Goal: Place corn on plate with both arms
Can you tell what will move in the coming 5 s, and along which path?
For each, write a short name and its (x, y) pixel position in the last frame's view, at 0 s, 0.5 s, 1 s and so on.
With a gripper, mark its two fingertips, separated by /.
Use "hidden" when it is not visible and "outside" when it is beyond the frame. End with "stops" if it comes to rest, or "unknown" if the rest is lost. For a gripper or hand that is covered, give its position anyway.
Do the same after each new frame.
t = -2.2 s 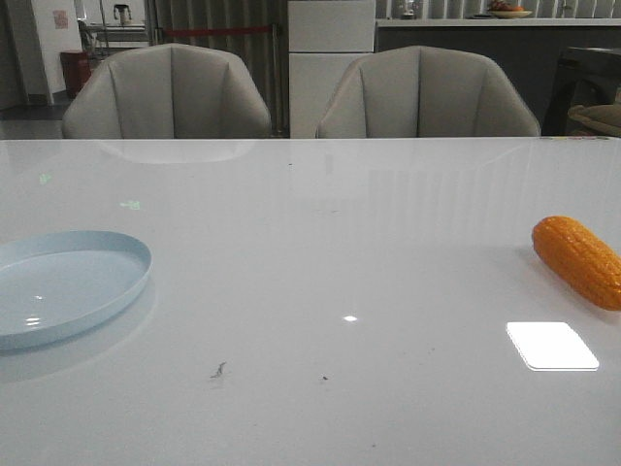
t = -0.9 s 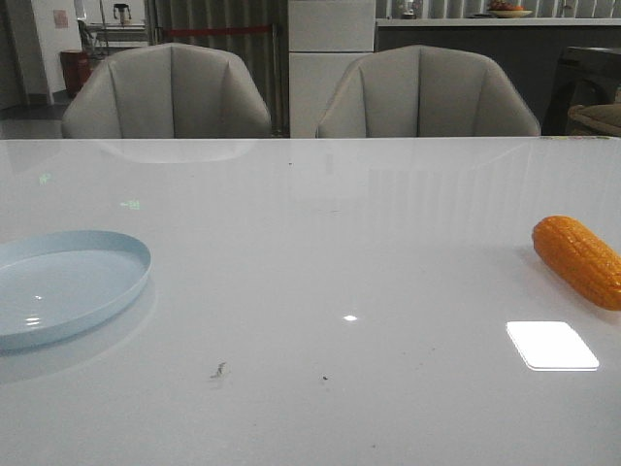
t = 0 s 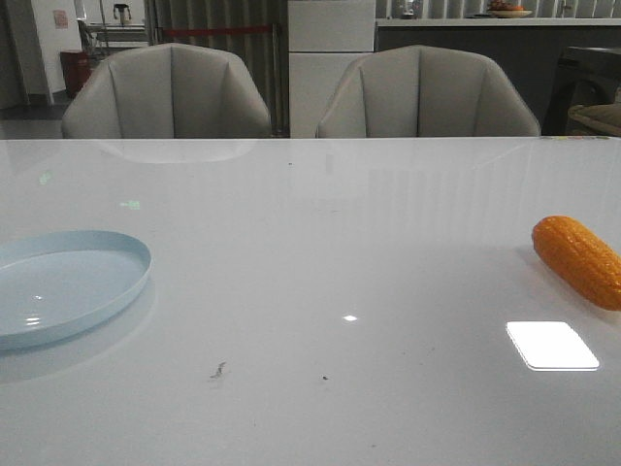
light blue plate: (49, 288) (49, 288) (49, 288) (49, 288) (49, 288) (49, 288) (49, 288) (49, 288) (50, 281) (59, 237) (67, 193)

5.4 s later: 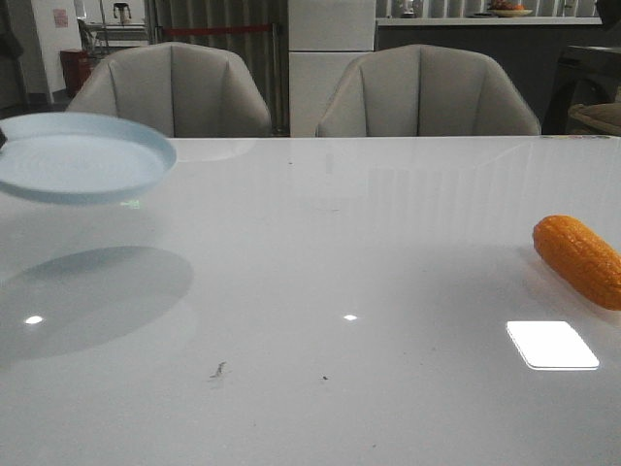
light blue plate: (75, 157) (207, 125) (307, 229) (299, 269) (286, 277) stops
robot's left gripper: outside (131, 119)/(142, 114) (227, 224)/(237, 222) (217, 251)/(227, 250) (187, 254)/(226, 254) (191, 125)/(229, 128) outside outside outside outside outside
robot's right gripper: outside outside outside outside outside outside outside outside outside (593, 79)/outside (567, 145)/outside

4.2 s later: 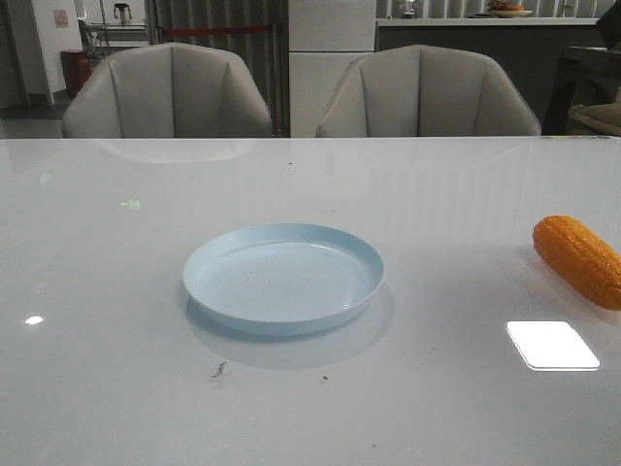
orange corn cob: (583, 262) (583, 262) (583, 262) (583, 262) (582, 262) (506, 249) (386, 228) (313, 238) (303, 256) (296, 261) (295, 262)
robot's right gripper: outside (577, 105)/outside (554, 198)/(613, 207) (547, 247)/(606, 256) (552, 263)/(600, 271) (514, 210)/(558, 221) (334, 148)/(373, 158) (268, 241)/(310, 245) (256, 235)/(309, 240) (290, 94)/(341, 110) outside

